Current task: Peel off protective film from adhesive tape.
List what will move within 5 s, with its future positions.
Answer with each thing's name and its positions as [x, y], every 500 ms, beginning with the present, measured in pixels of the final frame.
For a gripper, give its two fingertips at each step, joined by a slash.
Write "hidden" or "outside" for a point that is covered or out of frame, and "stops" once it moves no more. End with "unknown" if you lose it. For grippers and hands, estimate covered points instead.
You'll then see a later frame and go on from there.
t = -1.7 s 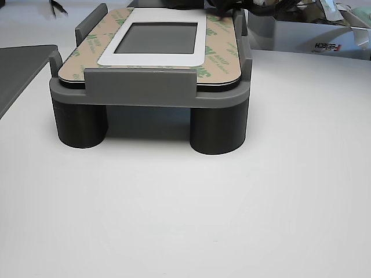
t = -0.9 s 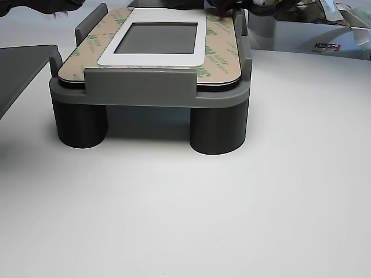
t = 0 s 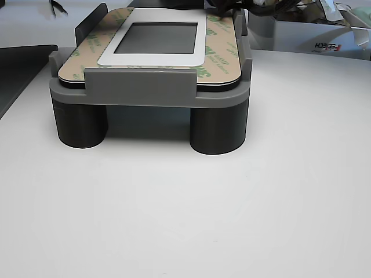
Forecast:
left gripper: outside outside outside [147, 10]/[156, 7] [146, 13]/[155, 10] [145, 16]/[154, 13] [144, 17]/[153, 14] [143, 16]/[151, 14] stops

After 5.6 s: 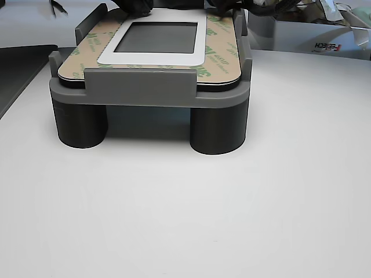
left gripper: [142, 15]/[150, 12] [143, 13]/[151, 10] [145, 10]/[153, 8] [146, 10]/[154, 7] [146, 12]/[155, 10] [146, 15]/[155, 12] [144, 13]/[152, 11] stops

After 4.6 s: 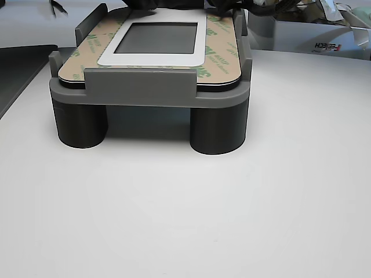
left gripper: [146, 9]/[155, 6] [145, 12]/[153, 9] [143, 14]/[151, 12] [139, 13]/[147, 10] [136, 11]/[144, 8] [133, 10]/[141, 7] [135, 10]/[143, 8] [136, 11]/[145, 8] [136, 9]/[144, 7] [134, 10]/[143, 7] [132, 12]/[141, 9]

